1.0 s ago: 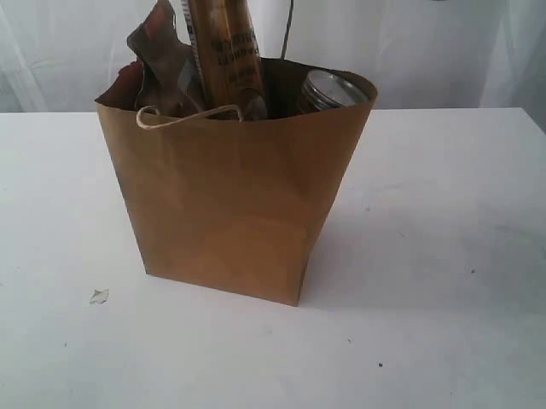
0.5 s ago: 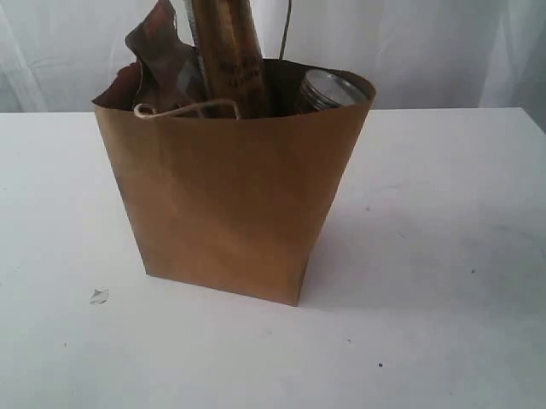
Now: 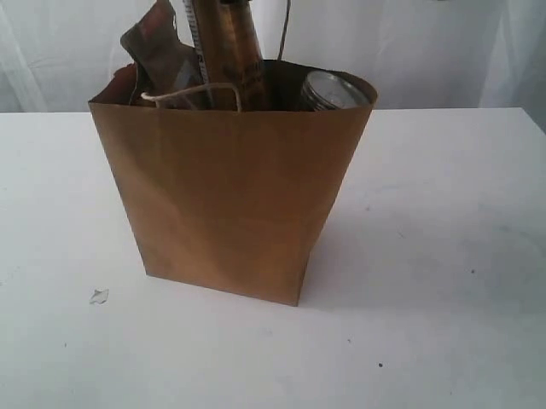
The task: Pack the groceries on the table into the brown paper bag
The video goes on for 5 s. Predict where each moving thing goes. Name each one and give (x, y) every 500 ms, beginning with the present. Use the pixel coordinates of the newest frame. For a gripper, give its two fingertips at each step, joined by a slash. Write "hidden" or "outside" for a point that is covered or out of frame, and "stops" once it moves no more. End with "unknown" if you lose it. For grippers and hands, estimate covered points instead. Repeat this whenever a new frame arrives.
long spaghetti packet: (236, 95) (225, 97) (221, 107) stops
robot's right gripper: outside outside outside outside outside outside (359, 62)/(365, 58) (468, 226)/(473, 223) outside outside outside

